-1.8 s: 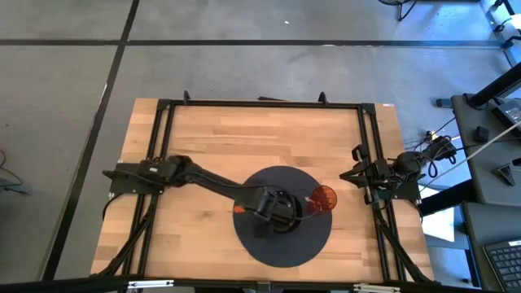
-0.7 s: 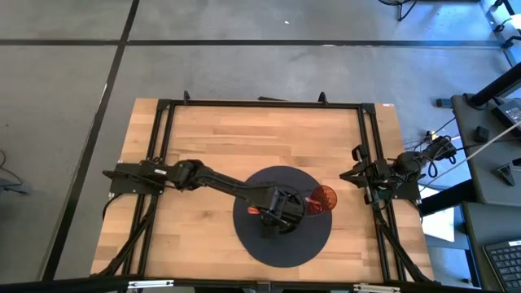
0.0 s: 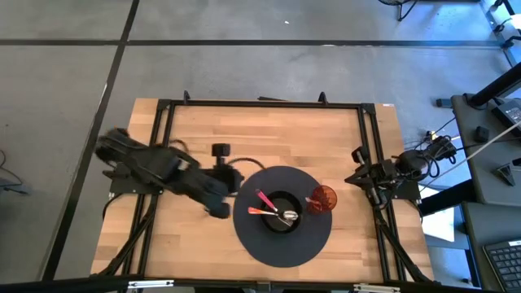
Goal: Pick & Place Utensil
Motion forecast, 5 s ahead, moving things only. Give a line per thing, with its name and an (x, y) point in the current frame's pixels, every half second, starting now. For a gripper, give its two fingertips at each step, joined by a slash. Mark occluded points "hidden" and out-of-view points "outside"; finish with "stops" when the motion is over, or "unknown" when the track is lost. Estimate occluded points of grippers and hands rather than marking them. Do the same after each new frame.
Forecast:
robot's left gripper: (243, 176)/(243, 177) (212, 155)/(212, 155) (180, 131)/(180, 131) (175, 124)/(175, 124) (194, 152)/(194, 152) (205, 167)/(205, 167) (207, 162)/(207, 162) stops
robot's right gripper: (345, 181)/(345, 181) (346, 181)/(346, 180) (348, 185)/(348, 185) (351, 165)/(351, 164) (341, 163)/(341, 163) (331, 164)/(331, 164) stops

